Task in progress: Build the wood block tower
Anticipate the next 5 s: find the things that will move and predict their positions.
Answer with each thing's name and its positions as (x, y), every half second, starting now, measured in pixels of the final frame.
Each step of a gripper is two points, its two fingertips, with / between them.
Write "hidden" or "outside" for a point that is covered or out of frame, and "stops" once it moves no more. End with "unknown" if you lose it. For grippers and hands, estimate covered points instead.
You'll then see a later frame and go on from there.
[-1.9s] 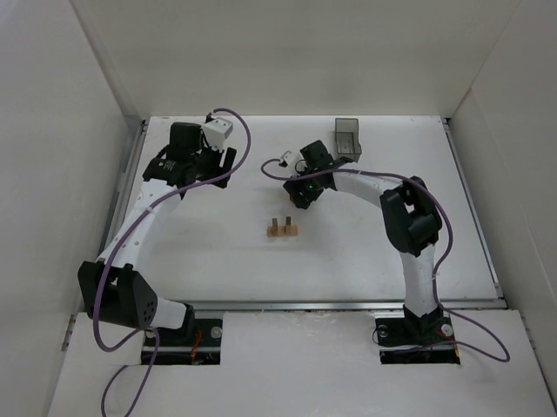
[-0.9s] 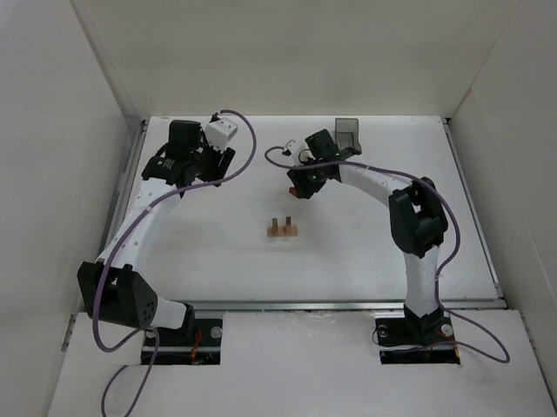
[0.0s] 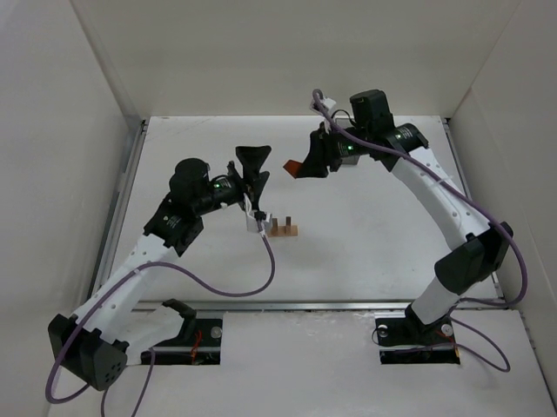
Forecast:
orange-red wooden roof block: (294, 169) (295, 175) (295, 180) (294, 184) (294, 188) (294, 195) (287, 207) (285, 212) (284, 216) (283, 219) (281, 213)
robot's left gripper: (270, 149)/(269, 172) (294, 173)/(286, 189) (295, 170)/(286, 185) (293, 174)/(287, 183) (293, 179)/(288, 187) (291, 186)/(290, 198) (279, 201)/(281, 211) (279, 208)/(282, 218) (277, 211)/(279, 221) (280, 216)/(281, 226) (278, 208)/(279, 218)
robot's right gripper: (297, 173)/(302, 166) (296, 180)/(302, 175) (296, 183)/(302, 179) (293, 187)/(300, 182) (293, 190)/(299, 185) (290, 192)/(305, 181) (307, 174)/(329, 165) (316, 183)/(339, 174) (302, 213)/(311, 191) (283, 217)/(285, 197) (282, 222)/(282, 205)

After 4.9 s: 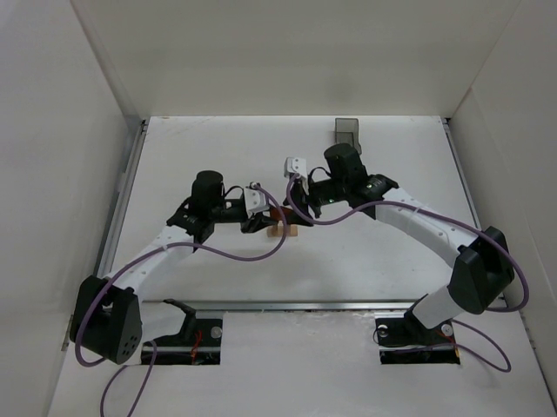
robot's left gripper: (277, 210)/(279, 220) (278, 209)/(280, 219) (278, 206)/(280, 218) (263, 202)/(273, 230) (245, 210)/(261, 231) (240, 212)/(257, 231) stops
robot's right gripper: (282, 222)/(282, 205) (280, 218)/(281, 206) (280, 215)/(280, 205) (275, 208)/(277, 198) (278, 222)/(279, 212) (277, 221)/(277, 212) (279, 223)/(279, 213) stops

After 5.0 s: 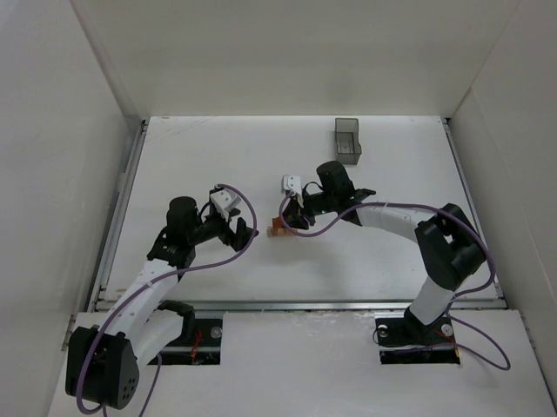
robot's left gripper: (240, 211)/(258, 231) (240, 211)/(258, 231) (240, 211)/(258, 231) (239, 210)/(257, 230) (238, 210)/(256, 230) (238, 210)/(256, 230) (238, 210)/(256, 230) (238, 210)/(256, 230) (238, 210)/(256, 230) (237, 209)/(256, 228) (219, 206)/(245, 220)
robot's right gripper: (281, 226)/(281, 216) (281, 226)/(280, 217) (281, 226)/(281, 216) (280, 225)/(280, 215) (280, 226)/(280, 217) (280, 225)/(280, 216) (281, 224)/(281, 215) (281, 225)/(281, 214) (281, 227)/(280, 213) (284, 199)/(287, 180) (395, 135)/(428, 144)

